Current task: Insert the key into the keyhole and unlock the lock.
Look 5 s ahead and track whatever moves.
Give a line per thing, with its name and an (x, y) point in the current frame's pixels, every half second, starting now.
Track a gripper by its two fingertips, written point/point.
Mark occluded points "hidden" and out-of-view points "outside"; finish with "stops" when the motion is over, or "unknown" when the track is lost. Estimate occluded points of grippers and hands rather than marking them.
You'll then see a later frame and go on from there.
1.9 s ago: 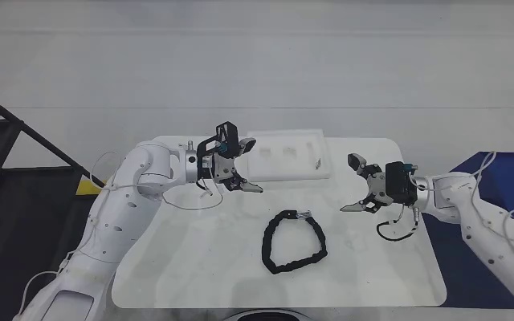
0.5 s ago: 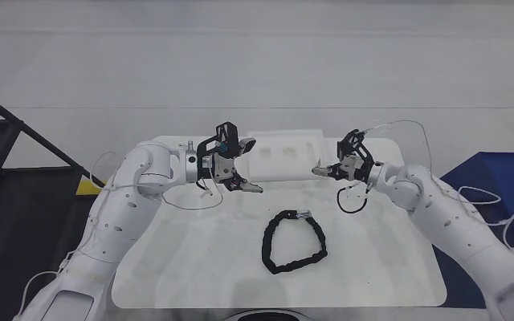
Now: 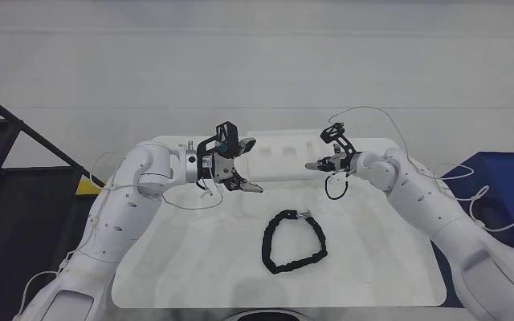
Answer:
right gripper: (305, 165)/(335, 147) (302, 163)/(332, 147) (301, 161)/(330, 148) (302, 160)/(328, 150) (298, 160)/(324, 151) (297, 160)/(323, 153) (299, 161)/(323, 155) (303, 162)/(322, 156) (308, 162)/(320, 158) stops

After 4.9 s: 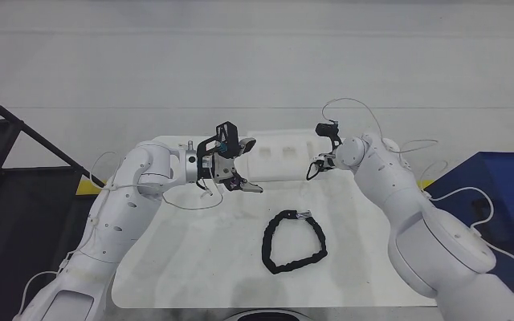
small metal key: hidden hidden (319, 157) (315, 153) (311, 149) (320, 153) (338, 156) (351, 152) stops
left gripper: (255, 140)/(263, 191) (255, 140)/(263, 191) (255, 140)/(263, 191) (255, 140)/(263, 191) (255, 140)/(263, 191) (255, 140)/(263, 191) (255, 140)/(263, 191) (255, 140)/(263, 191) (274, 158)/(279, 206) (286, 176)/(287, 220) (292, 185)/(291, 226)
right gripper: (315, 163)/(318, 160) (315, 160)/(318, 158) (318, 157)/(320, 155) (315, 152)/(317, 149) (311, 148)/(313, 145) (322, 152)/(323, 148) (341, 156)/(343, 152) (356, 152)/(357, 148) stops

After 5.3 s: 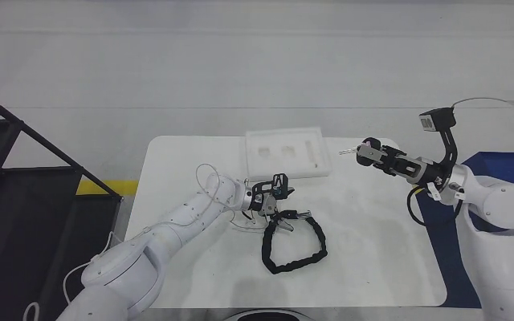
small metal key: (351, 151) (351, 151) (351, 151) (351, 151) (351, 151) (351, 151) (351, 151) (358, 152) (369, 158) (371, 170) (371, 177)
black chain lock: (294, 242) (294, 242) (294, 242) (294, 242) (294, 242) (294, 242) (295, 239) (302, 229) (313, 214) (318, 203) (320, 199)
left gripper: (294, 189)/(293, 230) (297, 193)/(296, 234) (300, 196)/(298, 230) (303, 200)/(301, 227) (306, 204)/(304, 224) (308, 208)/(306, 219) (313, 208)/(311, 213) (323, 199)/(320, 205) (331, 191)/(328, 198) (335, 184)/(332, 192) (337, 179)/(334, 188)
right gripper: (356, 152)/(357, 148) (356, 152)/(357, 148) (356, 152)/(357, 148) (356, 152)/(357, 148) (356, 152)/(357, 148) (356, 152)/(357, 148) (356, 152)/(357, 148) (363, 153)/(364, 149) (374, 159)/(375, 155) (377, 170)/(378, 166) (377, 177)/(379, 173)

